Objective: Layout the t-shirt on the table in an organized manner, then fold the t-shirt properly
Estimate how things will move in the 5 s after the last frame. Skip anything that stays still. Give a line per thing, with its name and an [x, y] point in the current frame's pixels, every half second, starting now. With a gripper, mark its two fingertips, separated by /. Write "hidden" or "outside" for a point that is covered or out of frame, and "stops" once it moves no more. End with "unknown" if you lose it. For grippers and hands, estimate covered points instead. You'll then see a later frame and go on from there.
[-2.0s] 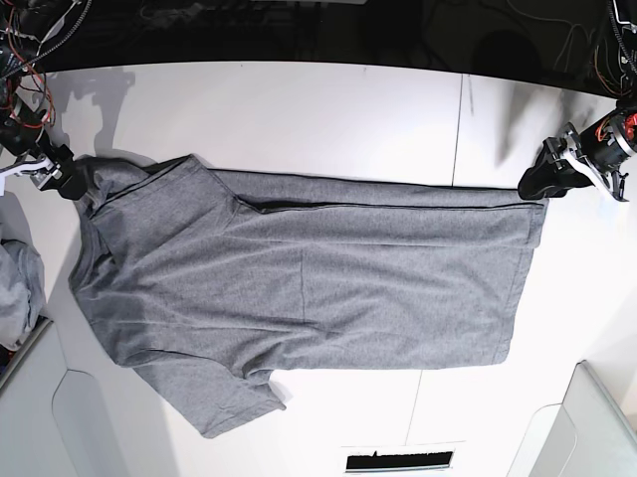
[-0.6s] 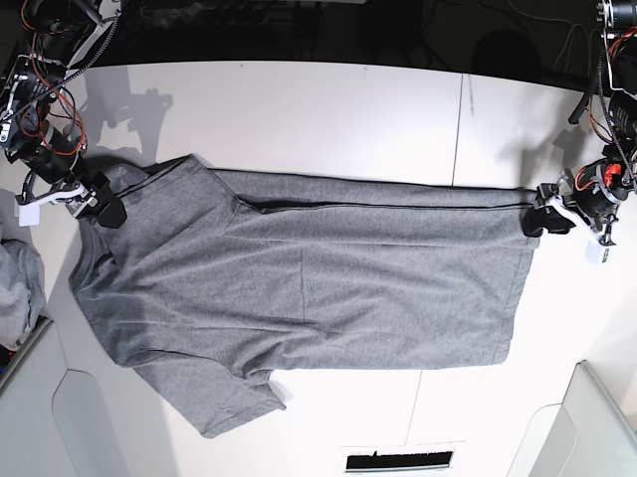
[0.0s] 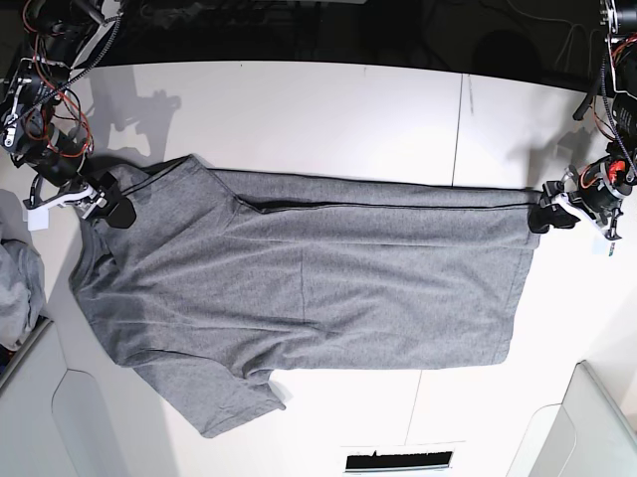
grey t-shirt: [291, 278] [290, 278] [288, 243] [281, 212] [279, 205] stops
robot's left gripper: [547, 227]/[522, 228] [508, 218]/[506, 218] [525, 185]/[523, 184] [517, 150]/[515, 149] [522, 160]/[508, 154] [536, 198]/[515, 188] [538, 193]/[516, 182] [552, 201]/[529, 192] [550, 281]/[524, 277] [507, 297]/[481, 300] [504, 297]/[482, 299]
robot's right gripper: [124, 228]/[107, 207] [116, 221]/[114, 219] [94, 189]/[93, 188] [88, 125]/[87, 125] [88, 124]/[74, 114] [37, 207]/[24, 193] [72, 321]/[47, 311] [68, 266]/[45, 256] [77, 263]/[55, 252] [89, 266]/[67, 255] [94, 271]/[72, 260]

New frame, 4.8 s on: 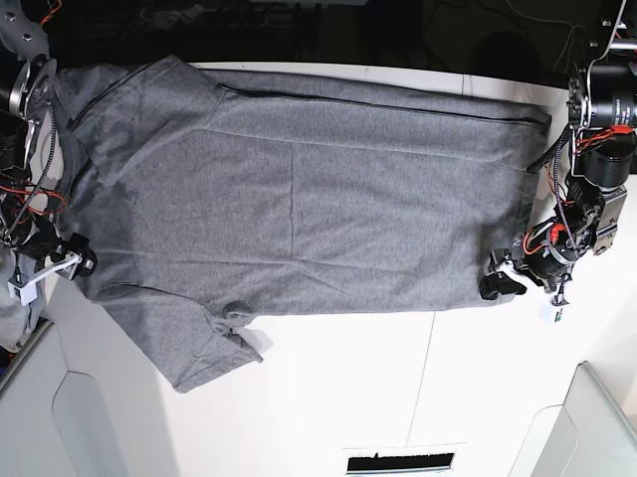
grey t-shirt: [278, 203] [280, 203] [284, 200] [285, 190] [286, 180] [287, 170] [290, 169] [292, 167] [295, 161] [296, 155] [294, 153]
robot's left gripper: [506, 297]/[479, 300] [498, 297]/[496, 297] [515, 289]/[513, 289] [513, 242]/[511, 241] [510, 246]/[509, 245] [510, 239]/[508, 239] [510, 240]/[508, 239] [507, 229]/[505, 229] [508, 229]/[506, 228] [507, 222]/[506, 221] [507, 218]/[505, 218]
robot's right gripper: [92, 270]/[71, 258] [95, 268]/[94, 268] [84, 279]/[83, 279] [83, 217]/[78, 216] [52, 284]/[30, 271] [125, 287]/[97, 280] [161, 287]/[137, 283] [164, 295]/[163, 295] [162, 212]/[161, 213] [174, 170]/[172, 171] [189, 134]/[187, 134]

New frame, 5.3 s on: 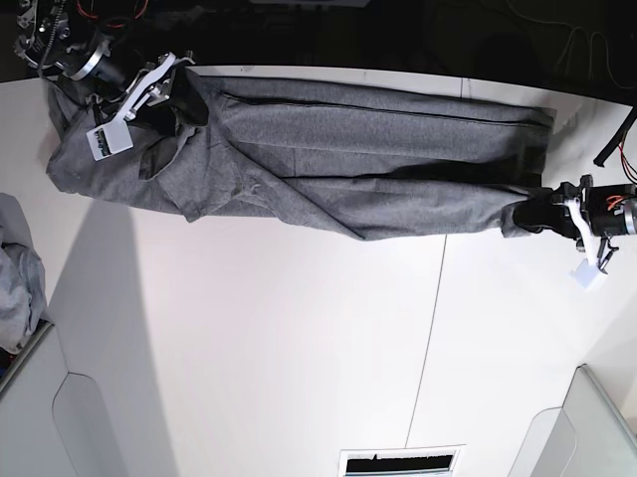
grey t-shirt: [294, 153] [304, 140] [295, 137] [293, 144] [288, 152] [281, 156] [275, 161] stops
robot's left gripper: [515, 220]/[513, 219] [549, 208]/[547, 208] [534, 158]/[528, 154] [542, 160]/[529, 153] [582, 155]/[565, 147] [557, 157]/[542, 159] [583, 185]/[569, 191] [526, 177]/[525, 177] [515, 145]/[514, 145] [542, 173]/[531, 173] [572, 150]/[549, 150]
robot's right gripper: [205, 129]/[181, 137] [207, 168]/[182, 176] [213, 169]/[213, 169] [220, 169]/[220, 169] [193, 183]/[192, 183] stops

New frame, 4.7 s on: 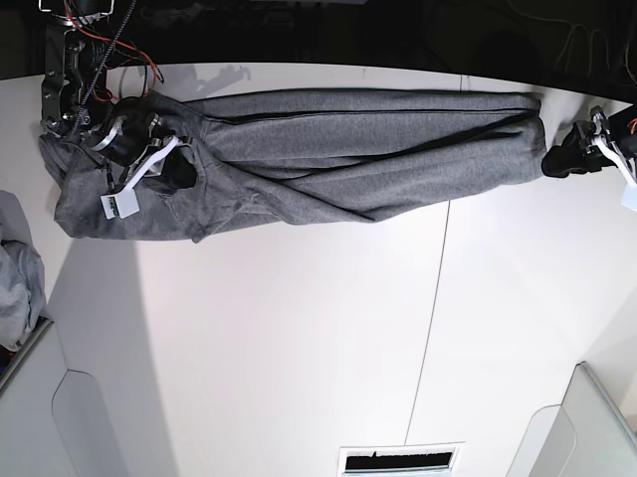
grey t-shirt: [275, 161] [275, 161] [275, 161] [275, 161] [275, 161] [274, 161] [273, 161] [270, 163] [251, 166] [223, 165] [219, 165]
robot's left gripper: [562, 175]/[542, 175] [558, 145]/[535, 145] [578, 167]/[559, 169] [559, 149]/[538, 151] [557, 147]/[536, 149] [537, 142]/[516, 145] [509, 138]/[503, 138] [520, 174]/[517, 173] [407, 171]/[404, 167] [293, 173]/[289, 169] [254, 184]/[230, 160]

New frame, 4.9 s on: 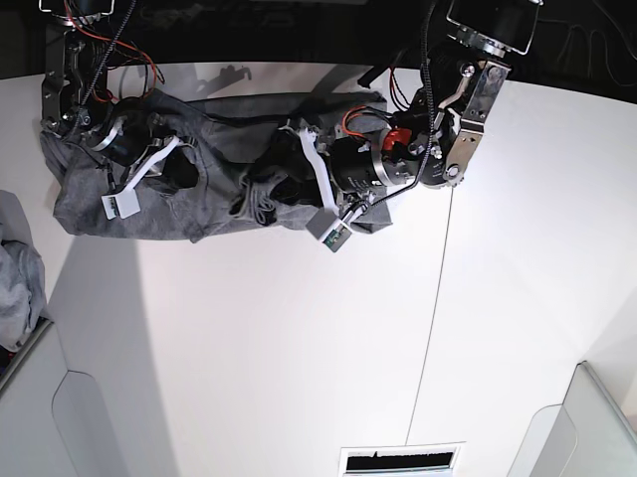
grey t-shirt: [219, 165] [218, 165] [216, 165] [218, 165] [226, 165] [248, 169] [271, 172] [290, 175] [295, 176] [298, 175] [302, 173]
robot's left gripper: [265, 193]/[240, 171] [258, 189]/[234, 165] [321, 200]/[299, 179] [372, 210]/[349, 190] [420, 180]/[398, 161] [419, 153]/[396, 134] [374, 153]/[351, 141] [372, 157]/[349, 145] [373, 160]/[351, 149] [388, 156]/[367, 146] [386, 156]/[366, 146]
robot's right gripper: [190, 181]/[190, 181] [185, 195]/[171, 195] [62, 220]/[35, 213] [71, 199]/[49, 190] [102, 202]/[89, 198] [90, 204]/[88, 203] [137, 257]/[135, 256] [306, 232]/[303, 233] [418, 180]/[394, 197] [271, 294]/[271, 294] [300, 199]/[300, 199]

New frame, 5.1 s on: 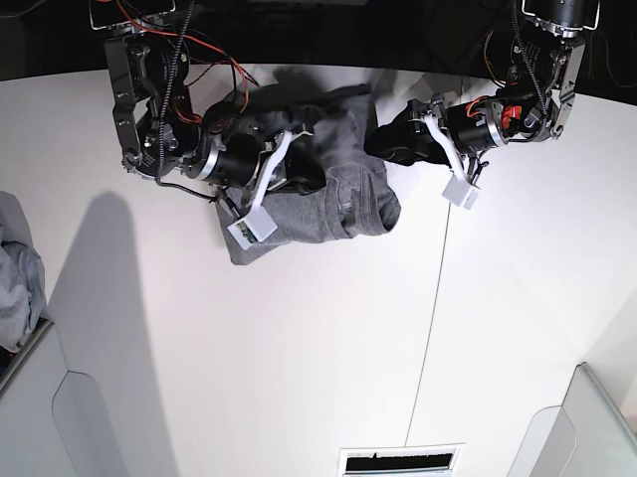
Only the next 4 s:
grey t-shirt: [302, 173] [299, 167] [303, 169] [307, 170] [324, 171] [346, 182] stops
robot's left gripper: [386, 156]/[366, 146] [459, 190]/[447, 186] [330, 137]/[326, 132] [343, 118]/[339, 114] [365, 210]/[362, 208] [380, 242]/[377, 240] [419, 203]/[416, 200] [463, 83]/[460, 80] outside
robot's right gripper: [320, 193]/[320, 193] [315, 242]/[315, 242] [252, 303]/[252, 303] [286, 256]/[286, 256] [293, 196]/[293, 196] [296, 199]/[296, 199] [237, 208]/[237, 208] [196, 119]/[196, 119] [211, 7]/[211, 7]

